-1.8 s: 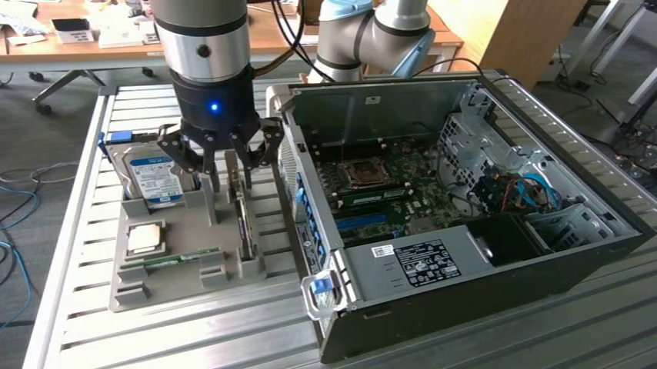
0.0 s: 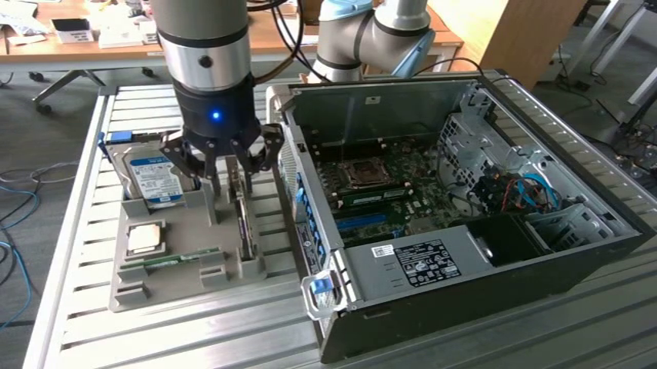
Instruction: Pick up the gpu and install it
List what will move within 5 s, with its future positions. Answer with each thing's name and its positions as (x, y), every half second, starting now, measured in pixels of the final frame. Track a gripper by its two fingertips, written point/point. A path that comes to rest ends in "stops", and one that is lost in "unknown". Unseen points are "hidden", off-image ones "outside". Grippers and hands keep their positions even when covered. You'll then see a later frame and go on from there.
gripper: (249, 190)/(220, 193) (249, 191)/(220, 194) (249, 191)/(221, 194) (249, 192)/(221, 195) (249, 195)/(221, 198) (250, 197)/(222, 201) (250, 199)/(222, 202) (252, 199)/(224, 203) stops

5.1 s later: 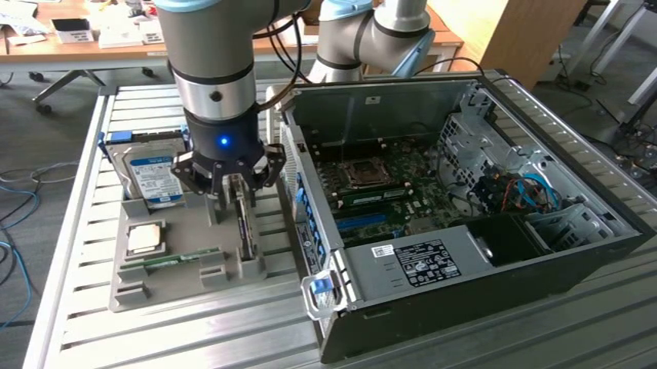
gripper: (252, 204)/(225, 208) (253, 207)/(226, 210) (253, 209)/(227, 212) (254, 211)/(227, 214) (254, 214)/(228, 217) (254, 214)/(228, 217) (254, 216)/(228, 219) stops

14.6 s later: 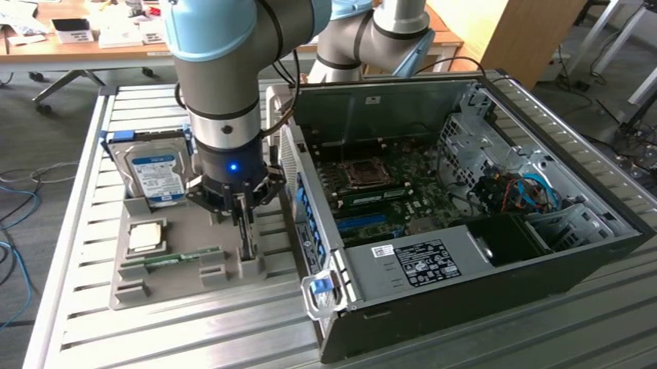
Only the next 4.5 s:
graphics card: (242, 210) (242, 209) (242, 207) (242, 203) (242, 200) (241, 199) (241, 198) (240, 194) (240, 189) (239, 184)
gripper: (249, 220)/(238, 222) (249, 220)/(238, 222) (249, 218)/(237, 220) (249, 213)/(237, 215) (248, 209)/(236, 211) (248, 207)/(236, 209) (248, 207)/(236, 209) (247, 203)/(235, 205) (247, 196)/(234, 198) (246, 189)/(233, 191)

